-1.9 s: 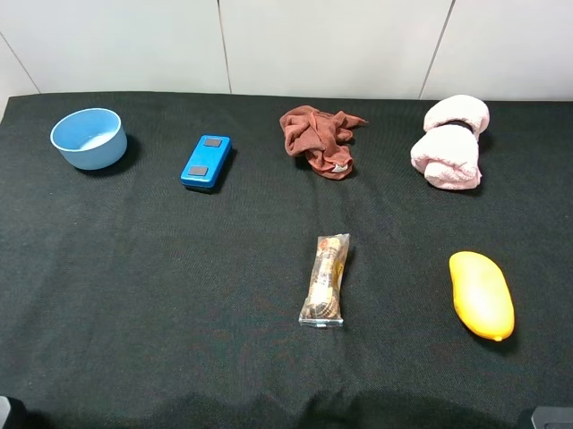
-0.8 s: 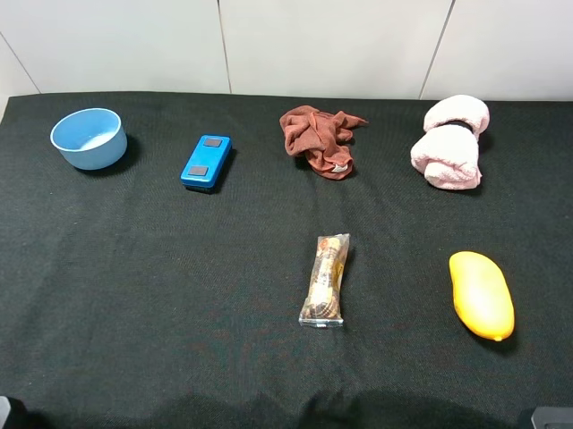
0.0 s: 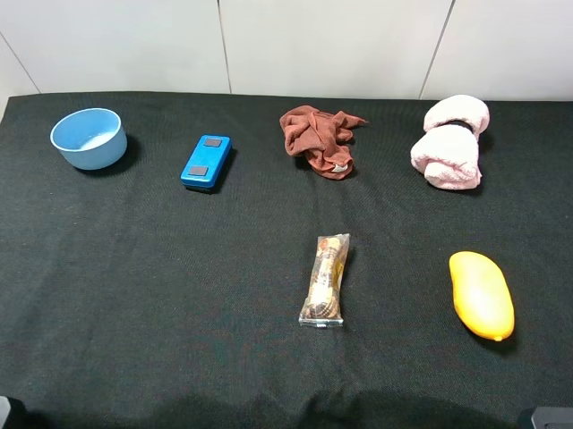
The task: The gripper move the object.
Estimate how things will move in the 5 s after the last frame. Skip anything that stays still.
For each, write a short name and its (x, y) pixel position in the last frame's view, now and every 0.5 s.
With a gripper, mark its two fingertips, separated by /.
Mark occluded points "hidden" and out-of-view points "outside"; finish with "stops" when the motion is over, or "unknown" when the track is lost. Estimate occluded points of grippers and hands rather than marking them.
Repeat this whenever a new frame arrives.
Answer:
black robot gripper: outside outside (0, 114)/(4, 126) (0, 94)/(35, 106) (3, 88)/(70, 100) (36, 103)/(97, 112) (57, 123)/(113, 134) (79, 138)/(129, 149) (91, 145)/(137, 158) (104, 149)/(131, 159) (114, 153)/(123, 158)

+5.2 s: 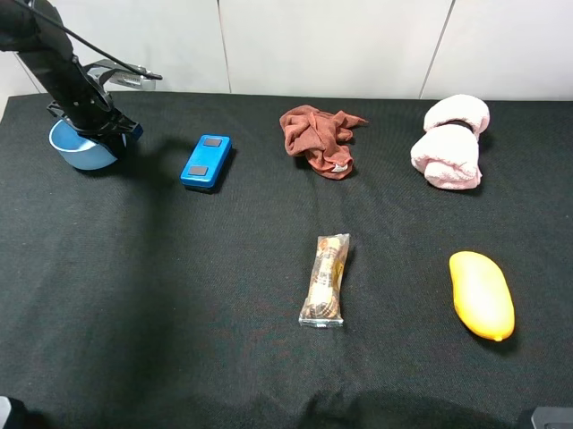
light blue bowl: (88, 139) (86, 137) (77, 130) (66, 115) (67, 94) (71, 82) (91, 94) (119, 116) (147, 138) (177, 173) (192, 211)
black robot gripper: (116, 154)/(121, 157) (115, 152)/(119, 156) (107, 143)/(111, 147) (100, 129)/(105, 133) (103, 113)/(109, 117) (111, 104)/(117, 107) (133, 120)/(139, 124) (162, 147)/(169, 151) (192, 174)/(198, 179) (219, 209)/(225, 213) (230, 244)/(236, 248)

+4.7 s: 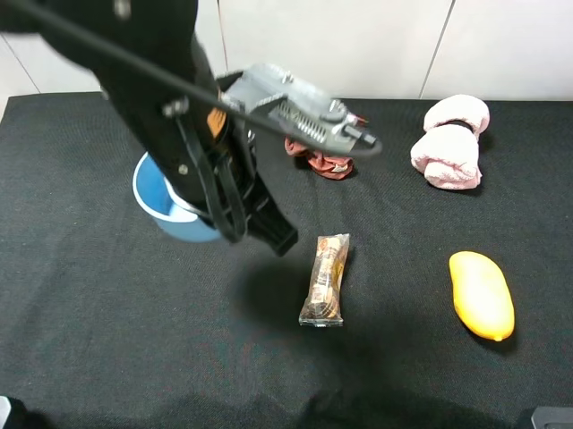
light blue bowl: (188, 191) (196, 226) (218, 243) (232, 258) (233, 261) (237, 264) stops
black robot gripper: (227, 226)/(234, 231) (233, 257)/(239, 262) (249, 273)/(254, 278) (261, 285)/(267, 290) (263, 288)/(268, 293) (254, 284)/(281, 299) (244, 278)/(294, 304) (243, 259)/(302, 291) (199, 237)/(269, 277) (62, 219)/(173, 262) (5, 184)/(83, 228)

